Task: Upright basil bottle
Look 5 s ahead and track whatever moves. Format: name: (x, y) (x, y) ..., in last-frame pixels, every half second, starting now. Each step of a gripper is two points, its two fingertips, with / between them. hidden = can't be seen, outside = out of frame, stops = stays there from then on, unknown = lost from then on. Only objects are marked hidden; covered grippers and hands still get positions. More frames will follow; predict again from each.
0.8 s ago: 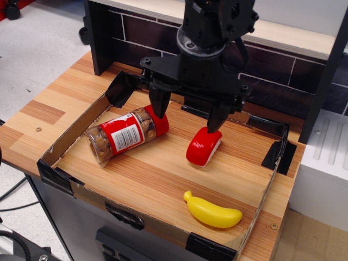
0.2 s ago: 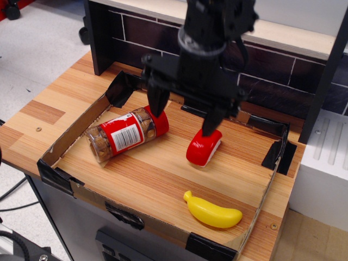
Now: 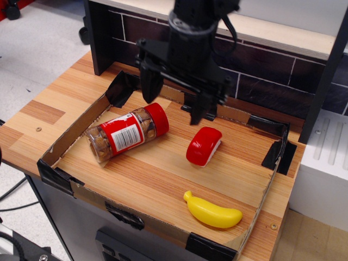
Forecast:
spice bottle with red cap: (127, 133) (127, 133) (127, 133) (126, 132) (126, 132) (126, 133) (126, 134) (132, 125) (140, 106) (141, 98) (135, 100)
black robot gripper: (149, 103)/(195, 124) (151, 90)/(185, 113) (142, 84)/(170, 107) (144, 91)/(170, 116) (144, 100)/(169, 127) (143, 110)/(167, 138) (143, 114)/(165, 141) (146, 99)/(172, 126) (148, 75)/(175, 100) (139, 65)/(169, 88) (125, 67)/(158, 88)

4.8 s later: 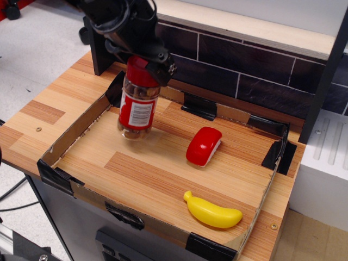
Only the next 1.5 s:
spice bottle with red cap: (139, 98) (130, 103) (121, 107) (111, 112)
black robot gripper: (130, 65)/(163, 86) (118, 71)/(150, 92) (105, 76)/(138, 97) (93, 82)/(125, 103)

